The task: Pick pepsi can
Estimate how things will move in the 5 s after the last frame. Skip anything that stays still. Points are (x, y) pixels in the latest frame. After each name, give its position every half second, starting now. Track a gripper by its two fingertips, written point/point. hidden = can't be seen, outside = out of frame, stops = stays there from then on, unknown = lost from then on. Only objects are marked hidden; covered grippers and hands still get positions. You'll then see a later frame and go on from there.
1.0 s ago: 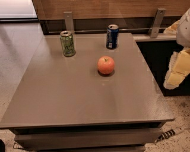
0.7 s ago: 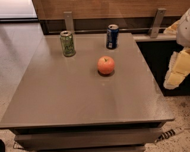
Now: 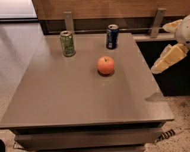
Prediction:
robot gripper: (153, 71)/(163, 27) (138, 61)/(154, 26) (126, 44)/(148, 15) (122, 41)/(143, 15) (114, 40)/(134, 18) (109, 41)/(128, 22) (107, 42)/(126, 28) (107, 40)/(124, 28) (107, 33)/(116, 27) (107, 33)/(116, 27) (105, 34)/(114, 27)

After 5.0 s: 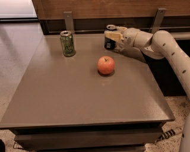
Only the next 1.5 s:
blue pepsi can: (110, 37) (110, 36) (112, 31) (113, 27)
robot gripper: (105, 34)/(114, 27) (105, 33)/(114, 26) (107, 28)/(116, 21) (108, 24)/(118, 17)

